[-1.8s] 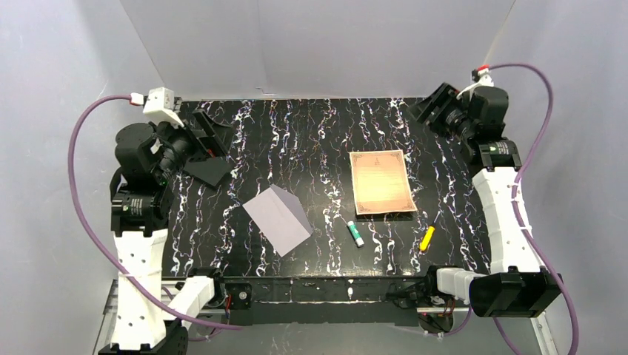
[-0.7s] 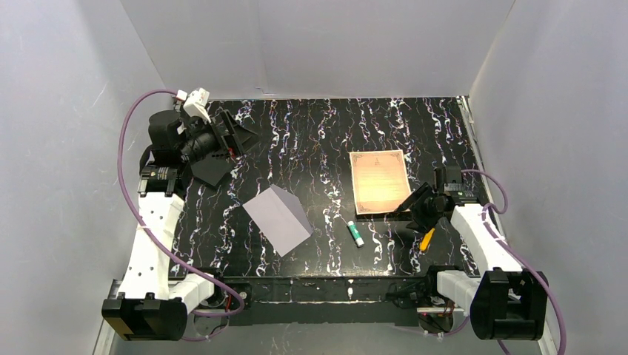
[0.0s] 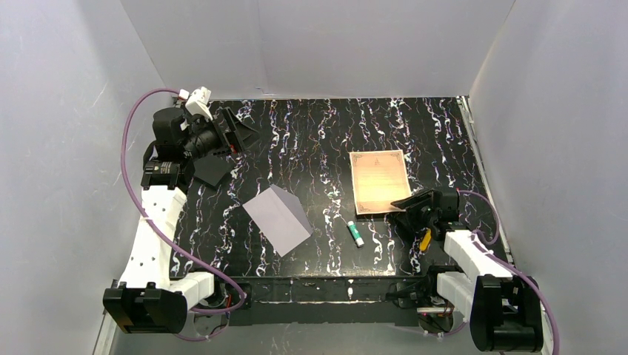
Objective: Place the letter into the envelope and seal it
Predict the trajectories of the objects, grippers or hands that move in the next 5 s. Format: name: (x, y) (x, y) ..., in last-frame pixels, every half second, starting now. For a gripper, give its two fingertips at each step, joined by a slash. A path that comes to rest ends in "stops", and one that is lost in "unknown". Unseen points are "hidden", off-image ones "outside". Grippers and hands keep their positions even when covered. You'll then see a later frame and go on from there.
tan and cream paper letter: (382, 181) (381, 173) (376, 139) (329, 159) (313, 167) (306, 174) (297, 179) (295, 181) (294, 171) (300, 148) (302, 151)
robot's left gripper: (242, 138)/(262, 133) (237, 140)/(259, 132) (244, 138)/(263, 129) (275, 112)/(292, 121) (283, 105)/(295, 122) (294, 118)/(295, 134) (292, 135)/(292, 147) (288, 147)/(288, 150) (286, 147)/(286, 147) (286, 123)/(286, 124) (287, 126)/(287, 127)
robot's right gripper: (393, 203)/(398, 216) (398, 188)/(398, 188) (382, 140)/(382, 140) (339, 160)/(339, 160) (336, 160)/(336, 160) (332, 173)/(332, 173) (330, 177)/(330, 177) (331, 179)/(331, 179) (327, 166)/(328, 162) (338, 115)/(356, 111) (339, 102)/(354, 109)

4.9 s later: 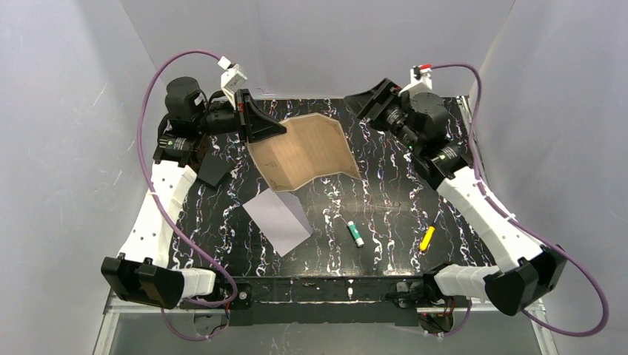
tan and cream paper letter: (303, 150) (294, 157) (288, 165) (287, 173) (282, 178) (278, 173) (280, 173) (281, 176) (282, 176) (280, 172) (282, 169)
robot's left gripper: (287, 127)/(287, 128) (288, 121)/(288, 122) (290, 130)/(290, 131) (288, 137)/(288, 138) (288, 140)/(288, 141) (288, 148)/(288, 149) (291, 139)/(291, 140) stops
robot's right gripper: (345, 98)/(360, 106) (313, 139)/(319, 133) (302, 156)/(306, 146) (304, 151)/(310, 138) (296, 170)/(295, 151) (290, 163)/(288, 155) (295, 171)/(294, 168) (295, 170)/(294, 167) stops

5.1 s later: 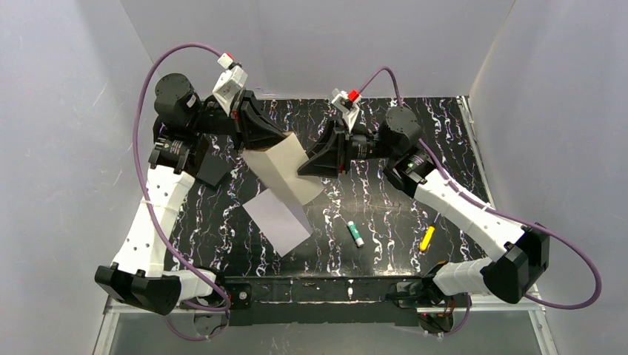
tan and cream paper letter: (283, 169) (280, 179) (279, 167) (282, 149) (284, 132) (286, 116) (280, 111) (289, 105) (304, 105) (316, 106) (324, 109)
robot's left gripper: (292, 139)/(292, 140) (291, 141)/(290, 142) (292, 134)/(292, 135) (275, 116)/(276, 129) (257, 99)/(274, 112) (265, 112)/(275, 116) (268, 117)/(273, 129) (263, 113)/(274, 123) (249, 112)/(271, 121) (280, 122)/(298, 145) (292, 117)/(310, 146)
robot's right gripper: (297, 170)/(296, 163) (298, 165)/(296, 161) (293, 165)/(293, 165) (295, 163)/(295, 163) (303, 144)/(303, 144) (296, 114)/(296, 114) (292, 108)/(292, 108) (299, 103)/(299, 103) (311, 98)/(311, 98) (329, 103)/(329, 103) (331, 104)/(331, 104)

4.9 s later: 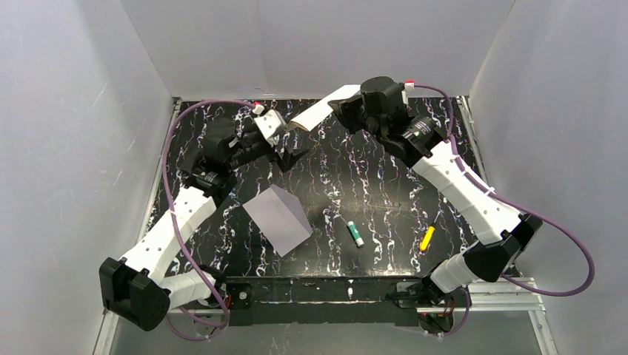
tan and cream paper letter: (325, 107) (322, 116) (321, 122) (320, 127) (320, 127) (320, 127) (317, 136) (315, 158) (314, 179) (310, 179) (310, 183)
robot's left gripper: (291, 120)/(309, 147) (297, 113)/(314, 144) (308, 124)/(315, 140) (315, 135)/(317, 140) (314, 133)/(316, 139) (312, 136)/(313, 139) (310, 135)/(310, 137) (309, 142)/(310, 143) (310, 159)/(310, 160) (307, 164)/(307, 165) (304, 167)/(304, 168)
robot's right gripper: (331, 103)/(331, 103) (330, 110)/(330, 110) (329, 119)/(329, 119) (327, 123)/(327, 123) (326, 125)/(326, 125) (322, 124)/(322, 124) (323, 124)/(327, 134) (338, 129)/(358, 129) (322, 175)/(327, 156) (319, 179)/(322, 166) (319, 175)/(321, 153)

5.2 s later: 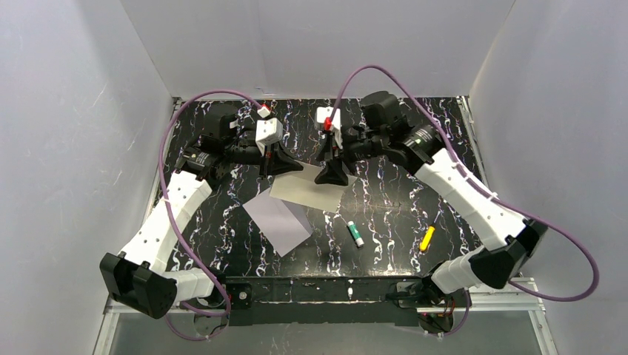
tan and cream paper letter: (310, 186) (311, 187) (310, 166) (308, 140) (294, 115) (296, 116) (297, 115) (295, 108) (292, 116) (291, 125) (290, 132)
robot's left gripper: (304, 166)/(304, 167) (303, 167)/(303, 168) (302, 160)/(302, 169) (267, 120)/(293, 133) (283, 115)/(295, 122) (288, 116)/(290, 117) (289, 114)/(289, 115) (286, 110)/(287, 111) (292, 114)/(292, 115) (296, 122)/(297, 123) (295, 132)/(295, 132)
robot's right gripper: (314, 180)/(315, 160) (313, 172)/(313, 172) (314, 174)/(314, 174) (318, 132)/(318, 132) (309, 110)/(309, 110) (311, 112)/(311, 112) (307, 117)/(312, 112) (333, 98)/(349, 97) (311, 110)/(325, 107) (297, 118)/(306, 111) (297, 121)/(299, 115)

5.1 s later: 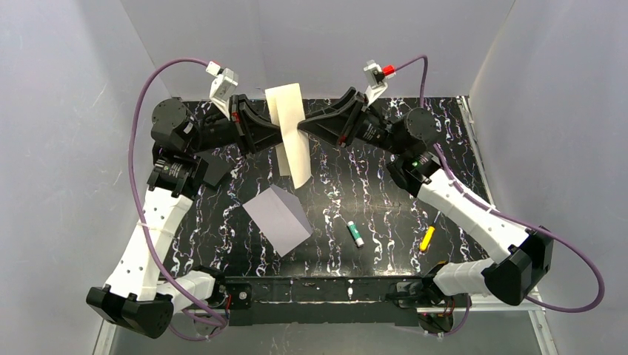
tan and cream paper letter: (289, 134) (289, 139) (294, 132) (307, 111) (323, 83) (321, 71) (315, 68) (311, 67) (314, 88) (318, 134) (314, 166)
robot's left gripper: (294, 132)/(294, 133) (294, 135)/(295, 136) (295, 137)/(295, 141) (283, 121)/(289, 141) (272, 99)/(284, 100) (286, 101)/(289, 87) (300, 92)/(296, 83) (297, 87)/(296, 86) (301, 103)/(301, 103) (300, 150)/(300, 151) (294, 170)/(294, 171)
robot's right gripper: (299, 122)/(300, 117) (297, 128)/(297, 124) (297, 125)/(297, 125) (320, 100)/(320, 100) (340, 75)/(340, 75) (333, 65)/(333, 65) (326, 64)/(326, 64) (323, 63)/(323, 63) (338, 81)/(349, 89) (319, 130)/(338, 111) (307, 174)/(311, 150)

